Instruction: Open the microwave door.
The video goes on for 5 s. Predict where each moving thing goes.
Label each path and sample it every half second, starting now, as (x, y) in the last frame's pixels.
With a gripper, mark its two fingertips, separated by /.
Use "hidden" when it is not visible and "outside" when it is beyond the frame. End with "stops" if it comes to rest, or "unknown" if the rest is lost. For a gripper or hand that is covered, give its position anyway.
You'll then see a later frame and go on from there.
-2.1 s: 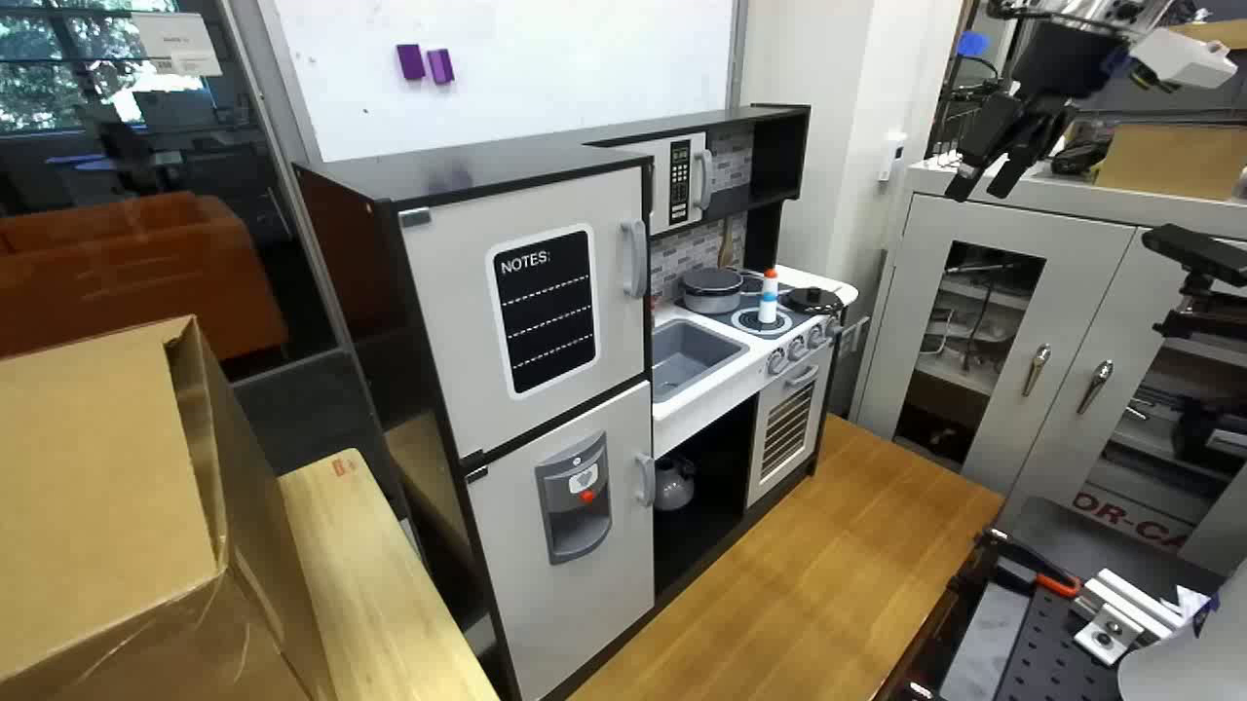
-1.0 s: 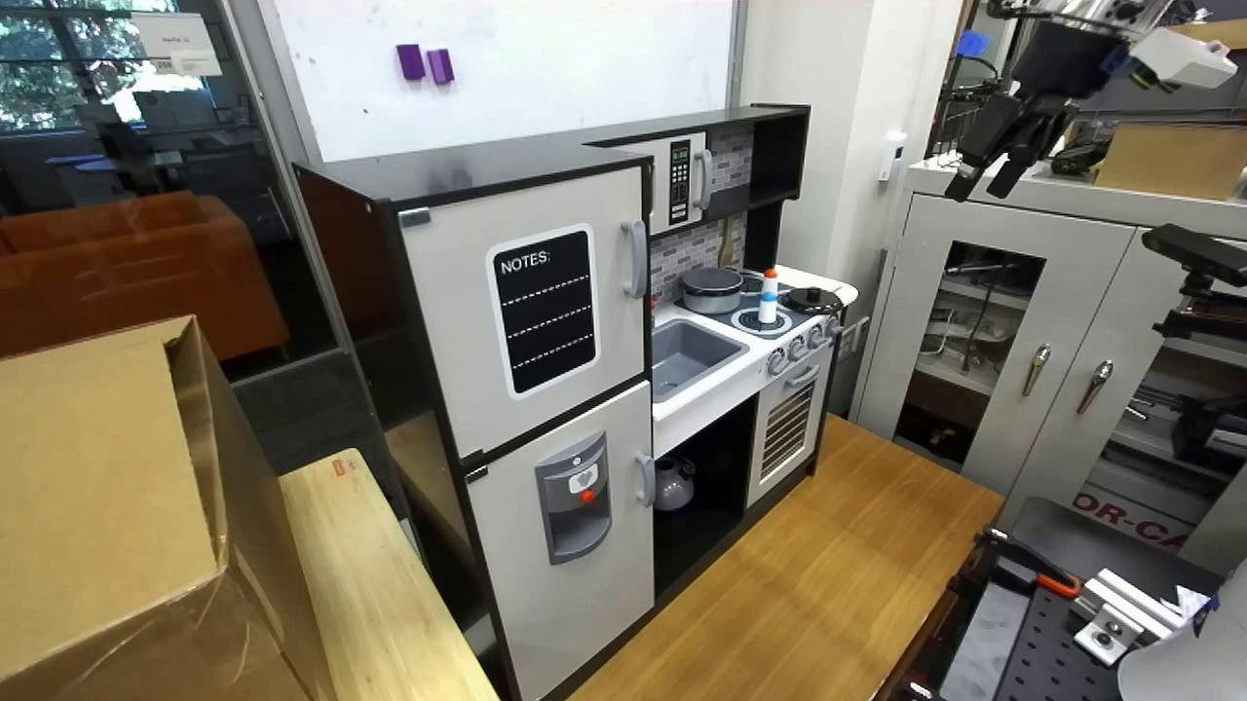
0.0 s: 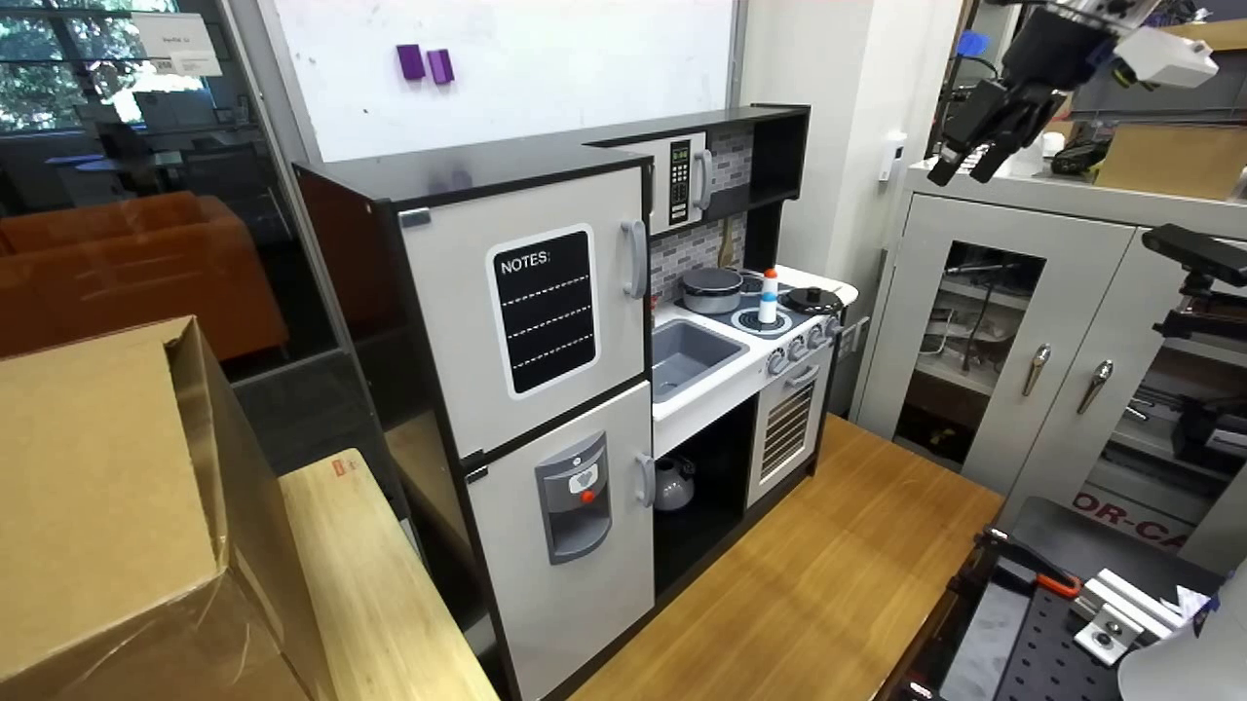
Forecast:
gripper: (978, 176)/(940, 181) (912, 175)/(873, 185) (845, 177)/(802, 187) (845, 175)/(801, 185) (820, 157)/(777, 168) (782, 160)/(739, 171) (762, 168)/(720, 179) (731, 171)/(690, 183) (751, 158)/(710, 168) stops

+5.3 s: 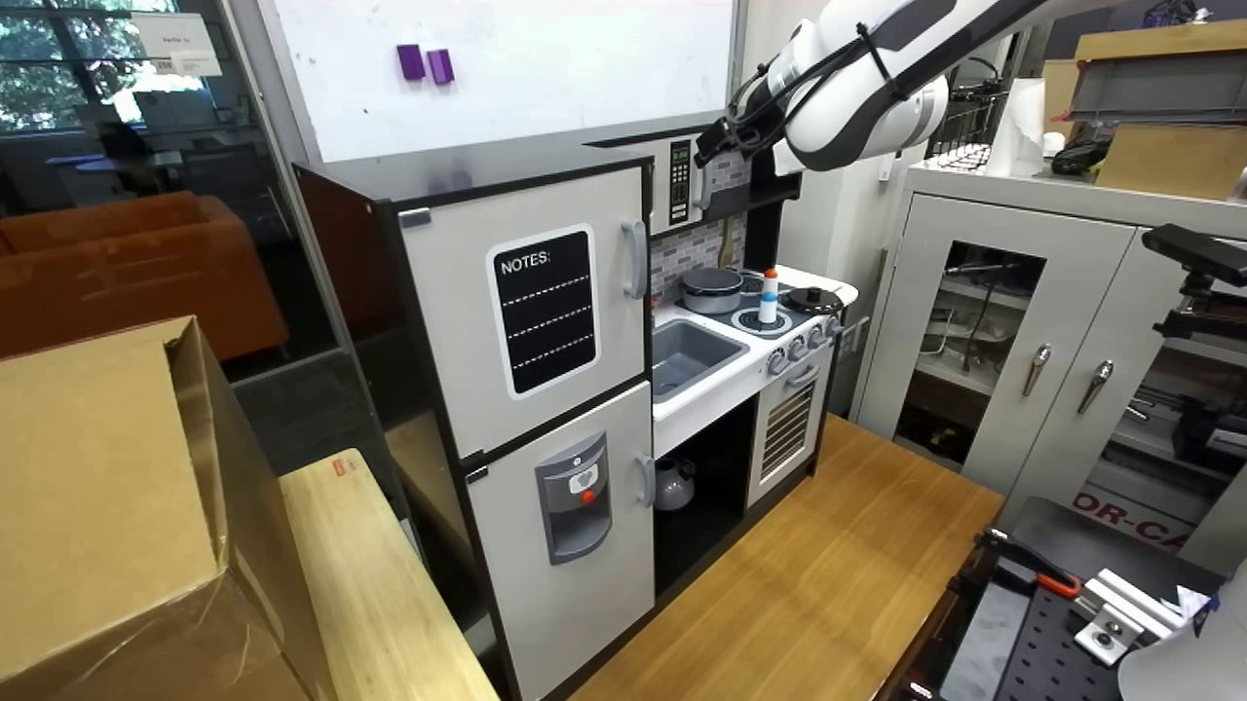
gripper: (743, 152)/(701, 162) (733, 165)/(692, 176) (725, 167)/(684, 178) (712, 176)/(672, 185) (718, 175)/(678, 184) (725, 171)/(684, 180) (719, 174)/(679, 184) (720, 177)/(684, 186) (708, 184)/(692, 188) stops

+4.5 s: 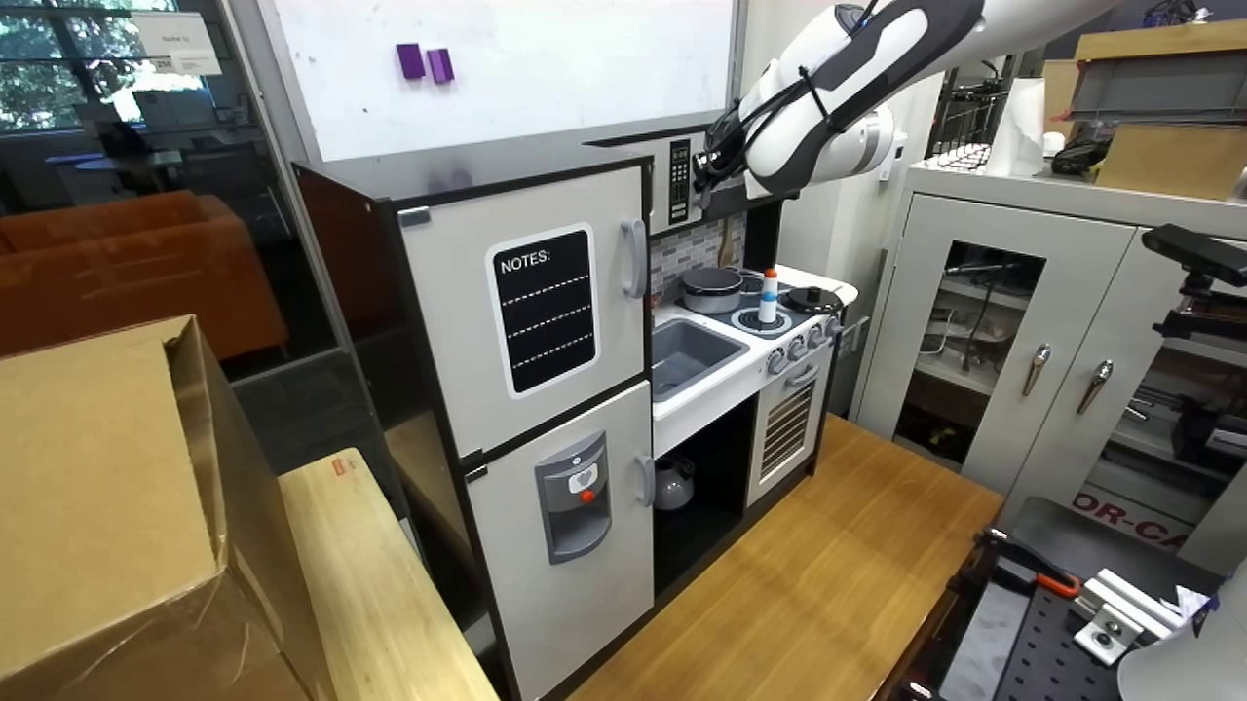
gray toy microwave door: (662, 189) (665, 190) (668, 191) (679, 194) (688, 198) (691, 203) (691, 209) stops
gripper: (707, 185)/(699, 187) (707, 184)/(699, 186) (718, 186)/(709, 188) (740, 195)/(732, 197) (751, 204)/(742, 207) (755, 215)/(746, 218) (750, 231)/(740, 235) (742, 233)/(732, 238) (746, 209)/(717, 223) (778, 146)/(732, 166) (898, 105)/(860, 124)

